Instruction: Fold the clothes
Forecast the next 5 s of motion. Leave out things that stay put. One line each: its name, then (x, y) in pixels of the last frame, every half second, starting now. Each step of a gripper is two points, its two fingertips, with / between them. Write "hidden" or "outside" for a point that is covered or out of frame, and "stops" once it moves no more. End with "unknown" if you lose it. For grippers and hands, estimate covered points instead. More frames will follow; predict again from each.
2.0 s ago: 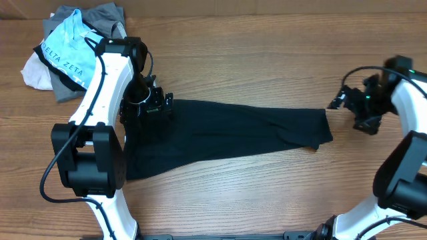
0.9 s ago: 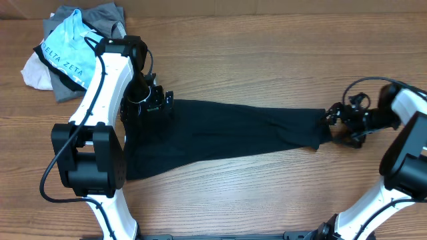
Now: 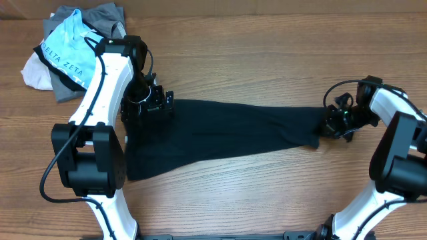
black garment: (210, 133) (220, 132) (217, 132) stops
robot's right gripper: (315, 133)/(316, 133) (324, 125)/(325, 125) (300, 123)/(301, 123) (284, 129)/(285, 129) (261, 128)/(284, 132) (286, 97)/(304, 102) (296, 115)/(297, 115) (269, 107)/(269, 107) (288, 106)/(288, 107) (282, 138)/(282, 138) (281, 122)/(283, 123)

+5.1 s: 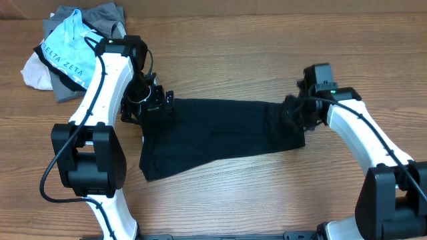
black garment: (215, 132) (215, 132) (215, 132) (215, 132) (215, 132) (211, 132) (227, 131) stops
robot's right gripper: (280, 114)/(283, 115) (276, 114)/(276, 114) (270, 101)/(284, 108) (312, 102)/(336, 118) (292, 119)/(309, 132) (289, 127)/(289, 127) (309, 127)/(309, 127) (305, 122)/(305, 122) (292, 121)/(292, 121) (313, 122)/(313, 122) (294, 125)/(295, 125)

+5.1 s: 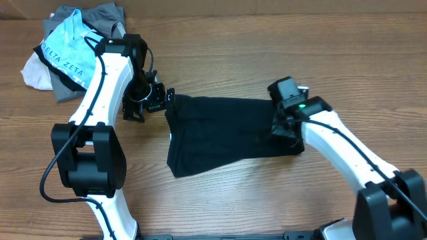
robot's left gripper: (145, 122)/(175, 114) (145, 122)/(175, 114) (145, 122)/(175, 114) (145, 122)/(175, 114) (145, 122)/(175, 114) (145, 123)/(175, 115) (145, 121)/(175, 114) (145, 119)/(176, 112) (152, 114)/(180, 107) (156, 123)/(181, 116) (158, 131)/(181, 122)
robot's right gripper: (289, 127)/(290, 127) (260, 130)/(266, 130) (238, 126)/(265, 128) (292, 105)/(292, 105) (272, 115)/(272, 115) (257, 117)/(257, 117) (263, 127)/(263, 127) (259, 140)/(259, 140) (251, 111)/(278, 119) (247, 117)/(273, 124) (247, 118)/(273, 125)

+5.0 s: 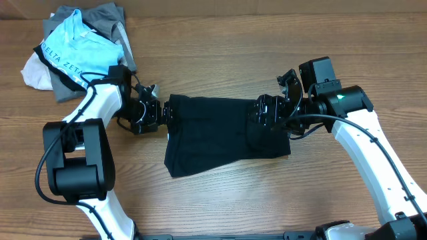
black garment: (222, 131) (217, 133) (208, 137) (204, 138) (207, 136) (209, 134) (212, 133) (213, 133) stops
robot's left gripper: (158, 131)/(181, 122) (185, 132)/(206, 128) (190, 137)/(190, 137) (148, 126)/(148, 125) (173, 111)/(173, 111) (210, 113)/(212, 114) (223, 125)/(223, 125) (235, 136)/(244, 138) (233, 135)/(248, 138) (230, 124)/(252, 129) (173, 102)/(201, 99)
robot's right gripper: (247, 118)/(273, 125) (247, 118)/(273, 125) (247, 119)/(273, 126) (250, 118)/(277, 124) (251, 129)/(269, 135) (244, 135)/(253, 140) (245, 136)/(252, 140) (243, 137)/(250, 141) (249, 132)/(258, 138) (279, 112)/(288, 122) (282, 108)/(295, 118)

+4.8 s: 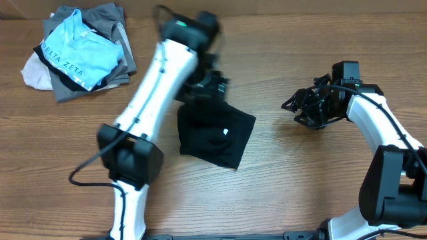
black garment: (216, 133) (216, 133) (216, 133) (217, 133) (220, 137) (222, 136) (222, 136) (222, 135) (223, 134) (229, 131) (232, 130)
robot's left gripper: (191, 103)/(220, 103) (186, 107)/(212, 103) (199, 111)/(220, 105) (226, 106)/(227, 105) (245, 111)/(256, 109) (245, 107)/(274, 102) (203, 104)/(234, 98) (156, 111)/(188, 104) stops
robot's right gripper: (283, 108)/(295, 119) (282, 108)/(295, 118) (282, 108)/(295, 118) (282, 108)/(295, 118) (282, 108)/(295, 118) (282, 107)/(296, 119) (281, 112)/(292, 122) (246, 109)/(262, 117) (247, 118)/(254, 122) (264, 125)/(271, 128) (279, 145)/(292, 149)

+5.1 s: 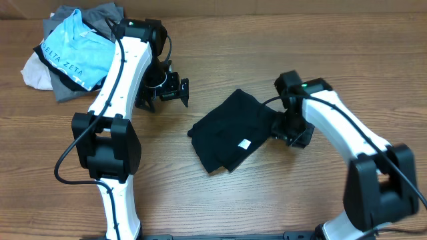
black garment: (232, 130) (232, 130) (232, 130) (232, 130) (232, 130) (232, 131) (232, 131) (232, 131) (239, 136) (252, 130) (232, 98)
robot's left gripper: (155, 112)/(187, 106) (155, 111)/(187, 105) (155, 111)/(187, 105) (156, 111)/(187, 105) (156, 110)/(187, 104) (156, 110)/(187, 104) (180, 91)/(208, 88) (208, 109)/(232, 110) (218, 129)/(235, 131) (245, 125)/(246, 125) (197, 93)/(198, 92)
robot's right gripper: (277, 140)/(293, 145) (250, 129)/(256, 131) (257, 159)/(257, 159) (251, 131)/(253, 131) (229, 158)/(229, 158) (256, 174)/(256, 175) (257, 152)/(287, 162) (269, 141)/(299, 154) (269, 140)/(299, 153) (269, 141)/(299, 154) (272, 143)/(303, 155)

